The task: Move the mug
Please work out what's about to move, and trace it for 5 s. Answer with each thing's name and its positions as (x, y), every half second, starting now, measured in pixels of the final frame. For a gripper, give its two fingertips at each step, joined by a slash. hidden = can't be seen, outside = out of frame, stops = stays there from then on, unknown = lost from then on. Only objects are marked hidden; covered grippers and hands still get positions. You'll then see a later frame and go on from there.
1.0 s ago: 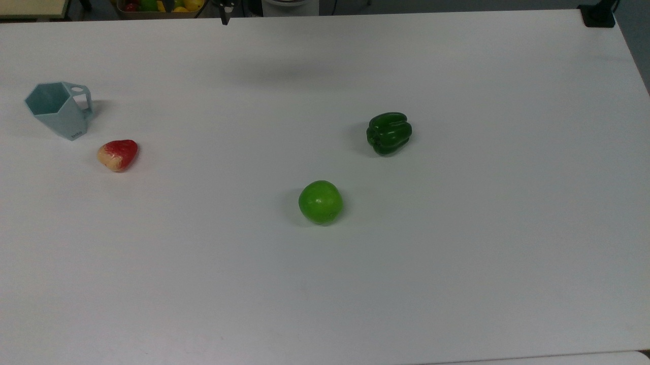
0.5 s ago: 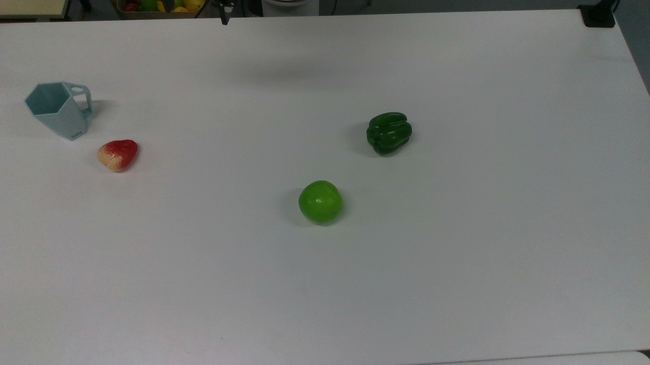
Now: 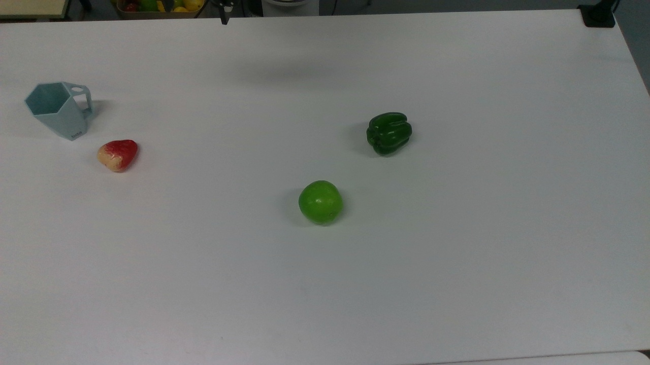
gripper: (171, 9)/(222, 20) (167, 7)/(219, 19) (135, 1)/(183, 17) (115, 46)/(152, 67) (69, 52)/(96, 78) (70, 82)/(93, 108) (74, 89)/(96, 114) (78, 95)/(95, 114) (82, 101)/(91, 111) (78, 101)/(85, 109) (78, 89)/(85, 96)

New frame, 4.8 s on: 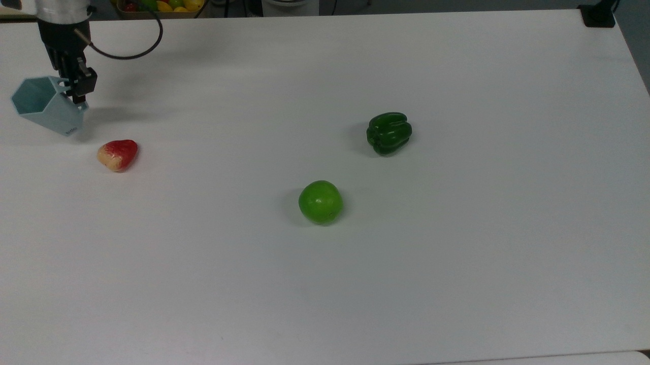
light blue hexagonal mug: (51, 104) (104, 90) (181, 89) (217, 93) (225, 93) (233, 93) stops
gripper: (72, 95)/(79, 102) (129, 77)/(139, 82) (204, 72)/(215, 76) (227, 79)/(238, 82) (233, 79)/(244, 82) (241, 79)/(252, 81) (244, 79)/(256, 82) (233, 74)/(268, 81) (233, 67)/(271, 74) (218, 26)/(262, 34) outside

